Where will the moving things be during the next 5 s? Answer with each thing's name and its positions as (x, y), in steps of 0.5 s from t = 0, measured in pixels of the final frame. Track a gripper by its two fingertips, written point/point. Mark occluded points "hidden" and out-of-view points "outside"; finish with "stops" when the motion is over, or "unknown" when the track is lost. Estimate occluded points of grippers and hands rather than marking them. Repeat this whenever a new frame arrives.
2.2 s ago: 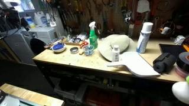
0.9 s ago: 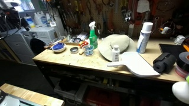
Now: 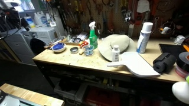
gripper: (29, 30)/(21, 29) (29, 30)/(21, 29) (29, 30)/(21, 29) (29, 30)/(21, 29) (46, 35)/(41, 34) (55, 42)/(51, 39) (57, 44)/(55, 41) (60, 48)/(60, 46) (61, 49)/(60, 47) (61, 49)/(60, 49) (60, 46)/(60, 46)

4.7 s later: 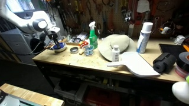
blue plastic cup: (58, 47) (58, 43) (58, 41) (60, 40) (62, 40) (62, 41) (63, 42) (65, 42) (67, 41) (69, 40) (70, 39)
gripper: (61, 49)/(60, 48) (60, 43)/(59, 43) (60, 42)/(59, 41) (62, 42)/(61, 41) (64, 42)/(64, 42) (65, 44)/(65, 44) (63, 43)/(63, 43) (65, 42)/(65, 42) (67, 40)/(67, 40) (70, 39)/(70, 39) (70, 35)/(70, 36)

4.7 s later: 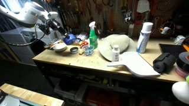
gripper: (70, 37)/(70, 37) (70, 34)/(70, 34) (70, 35)/(71, 35) (70, 35)/(70, 36) (71, 36)/(71, 36) (71, 38)/(71, 38) (71, 37)/(71, 38) (71, 37)/(71, 38) (70, 36)/(70, 36) (69, 34)/(70, 34) (68, 31)/(68, 31)

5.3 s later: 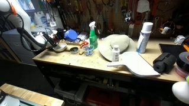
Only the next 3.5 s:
blue plastic cup: (71, 35) (71, 37) (72, 38) (68, 41) (62, 43) (60, 41) (58, 43) (58, 44)
gripper: (68, 30)/(68, 31) (70, 34)/(70, 35) (73, 32)/(73, 33) (71, 37)/(70, 37) (66, 40)/(65, 40) (64, 38)/(64, 39) (63, 41)/(63, 41) (62, 43)/(61, 43)

